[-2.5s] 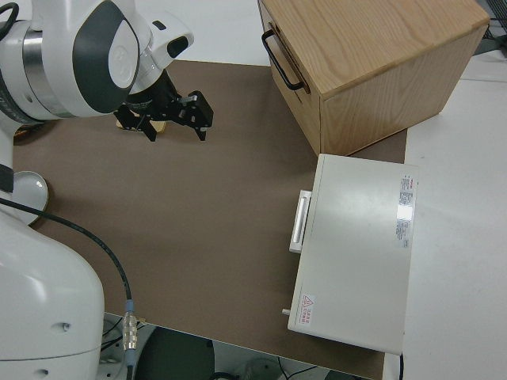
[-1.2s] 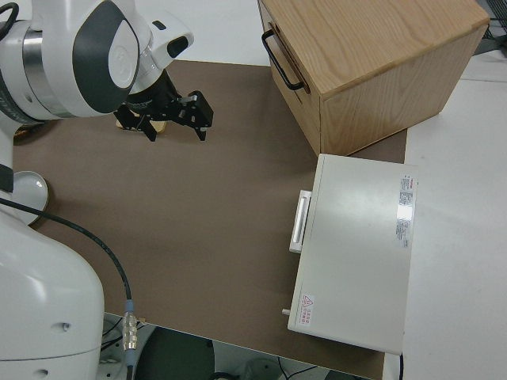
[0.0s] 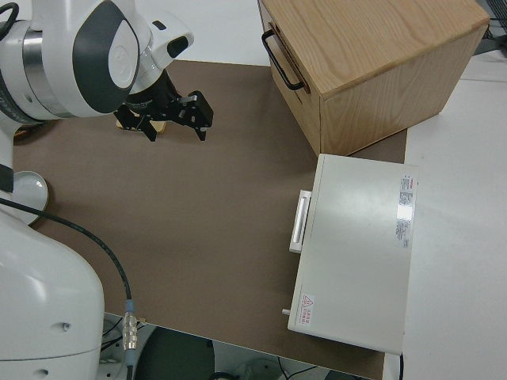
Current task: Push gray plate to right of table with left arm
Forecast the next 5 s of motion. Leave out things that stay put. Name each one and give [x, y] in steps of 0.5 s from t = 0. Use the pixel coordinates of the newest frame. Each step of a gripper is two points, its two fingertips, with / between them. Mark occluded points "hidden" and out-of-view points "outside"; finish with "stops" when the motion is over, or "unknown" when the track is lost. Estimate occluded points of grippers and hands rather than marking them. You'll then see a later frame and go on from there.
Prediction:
gray plate: [20, 199] [20, 199] [20, 199] [20, 199] [20, 199] [20, 199] [20, 199] [20, 199] [22, 198] [25, 197] [32, 197]
left gripper: outside outside outside outside outside outside outside [2, 202]/[2, 199] [3, 201]/[4, 197] [5, 199]/[5, 196] [12, 199]/[13, 196]

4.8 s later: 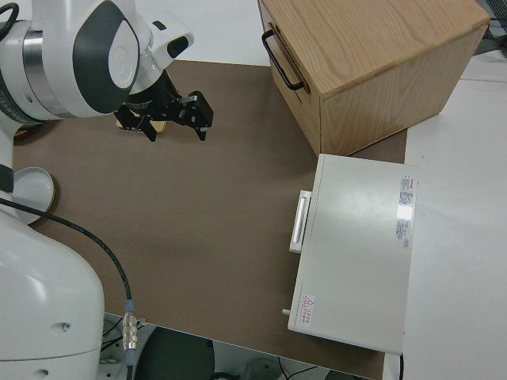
gray plate: [26, 196] [42, 197] [60, 198] [80, 199] [106, 202] [135, 207] [165, 211] [179, 216] [193, 220] [195, 221] [198, 221]
left gripper: [6, 199]/[6, 196] [21, 200]/[23, 197] [39, 202]/[41, 199] [57, 205]/[59, 202] [82, 211]/[84, 207] [110, 217]/[112, 213] [139, 222]/[140, 219] [152, 227]/[154, 224] [166, 232]/[168, 229] [162, 232]/[173, 227] [158, 233]/[179, 225]

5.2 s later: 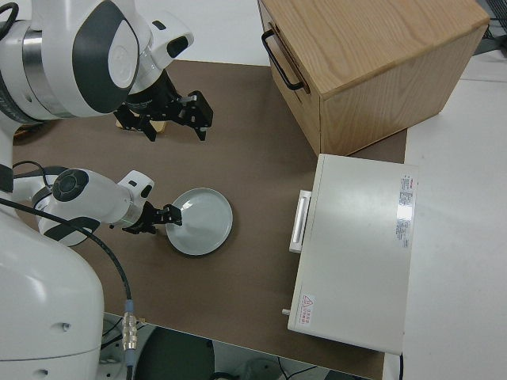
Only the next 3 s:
left gripper: [156, 233]/[181, 224] [119, 206]/[149, 199] [79, 178]/[114, 173] [21, 146]/[55, 142] outside outside outside

